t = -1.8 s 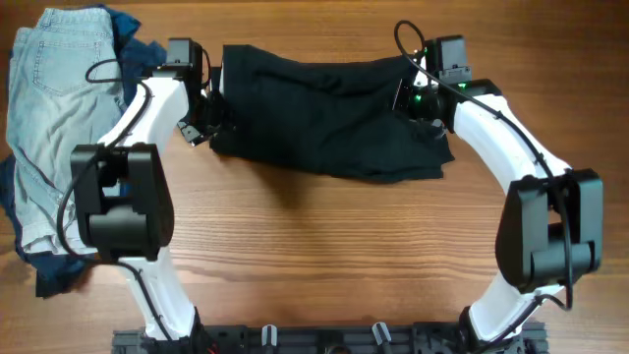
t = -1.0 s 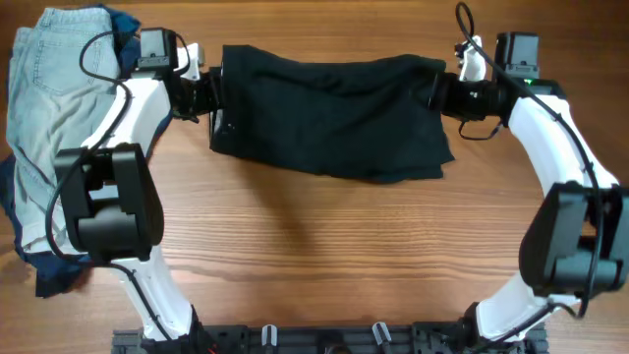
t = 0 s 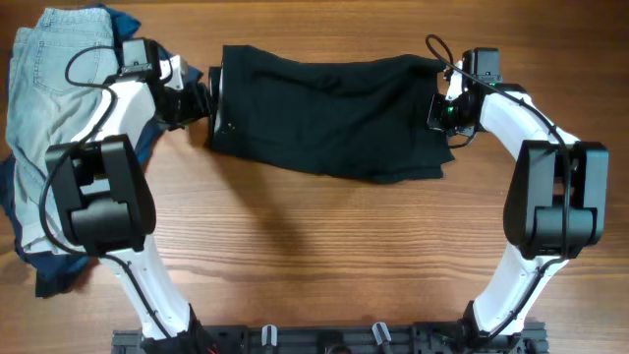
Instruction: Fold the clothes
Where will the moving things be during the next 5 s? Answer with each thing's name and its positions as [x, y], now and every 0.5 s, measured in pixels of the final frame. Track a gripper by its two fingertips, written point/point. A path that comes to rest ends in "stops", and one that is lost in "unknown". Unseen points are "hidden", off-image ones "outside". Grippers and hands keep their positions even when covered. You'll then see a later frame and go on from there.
black shorts: [331, 117] [331, 117] [331, 118] [331, 118] [337, 118] [357, 119] [371, 119] [371, 123] [371, 122] [369, 122] [365, 119]
robot's left gripper: [195, 115]/[217, 105] [213, 111]/[236, 99] [200, 118]/[222, 107] [202, 111]/[228, 101] [240, 110]/[240, 110] [254, 95]/[255, 95] [371, 95]/[372, 95] [384, 95]/[420, 108] [282, 57]/[325, 56] [254, 74]/[297, 68] [254, 78]/[297, 72]
robot's right gripper: [431, 122]/[431, 122] [431, 122]/[431, 122] [431, 122]/[431, 122] [431, 122]/[431, 122] [431, 122]/[431, 122] [419, 122]/[419, 122] [417, 122]/[417, 122] [417, 123]/[417, 123] [414, 110]/[451, 118] [403, 123]/[441, 125] [407, 130]/[409, 131]

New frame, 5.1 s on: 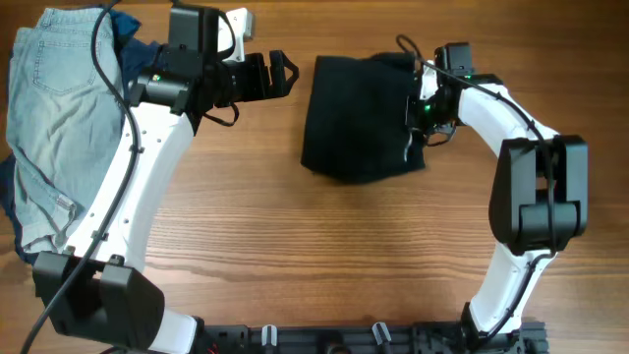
black shorts: [363, 117] [507, 112] [591, 118] [591, 119] [591, 119] [591, 119] [591, 119] [589, 107] [585, 87] [584, 80] [580, 81]
robot's left gripper: [254, 78]/[297, 72] [253, 77]/[296, 71] [253, 76]/[297, 70] [253, 72]/[297, 67] [227, 56]/[281, 69] [222, 79]/[275, 93] [229, 81]/[280, 92] [229, 81]/[280, 92] [231, 73]/[281, 85] stops
robot's right gripper: [405, 123]/[406, 123] [522, 119]/[523, 121] [616, 153]/[615, 155] [625, 132]/[612, 177] [463, 40]/[498, 52] [485, 57]/[538, 68] [611, 155]/[611, 155] [613, 166]/[613, 166] [580, 133]/[580, 133] [554, 73]/[555, 73] [539, 95]/[540, 96]

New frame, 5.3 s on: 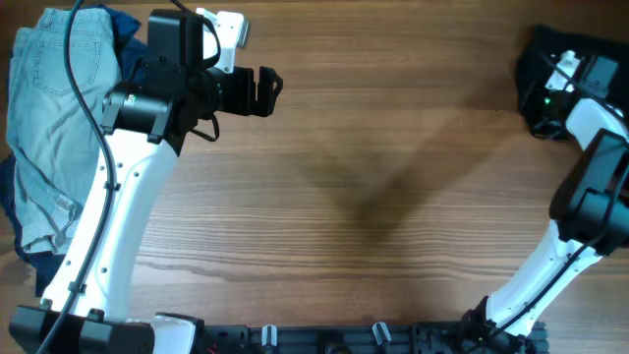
black shorts: [576, 83] [569, 85] [554, 81] [540, 77] [531, 75] stops
robot's left gripper: [231, 73]/[280, 83] [231, 75]/[280, 84] [230, 75]/[280, 84] [230, 72]/[280, 82] [232, 70]/[281, 79] [231, 55]/[282, 64] [172, 88]/[236, 92] [166, 89]/[228, 81] [173, 95]/[234, 87] [192, 128]/[241, 132] [177, 168]/[223, 168]
robot's right gripper: [525, 98]/[525, 98] [499, 87]/[500, 87] [627, 92]/[627, 92] outside [585, 69]/[588, 74] outside outside [569, 161]/[607, 207] [562, 162]/[601, 206] [532, 170]/[575, 203] [471, 210]/[518, 212]

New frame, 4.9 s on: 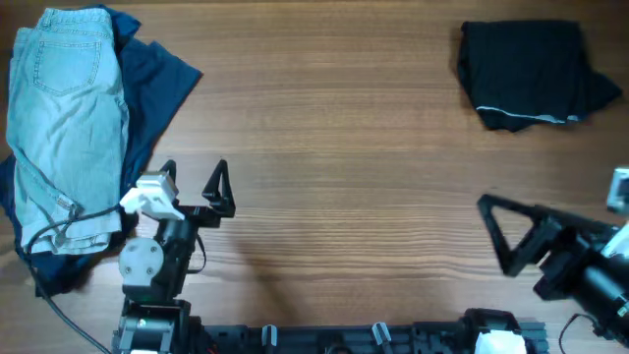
robot's left gripper: [174, 161]/[221, 160] [177, 193]/[221, 188] [171, 189]/[217, 186] stops
robot's right gripper: [483, 198]/[530, 208] [468, 214]/[515, 214] [483, 195]/[511, 225] [559, 169]/[602, 221] [432, 79]/[493, 55] [410, 184]/[459, 163] [419, 194]/[471, 175] stops

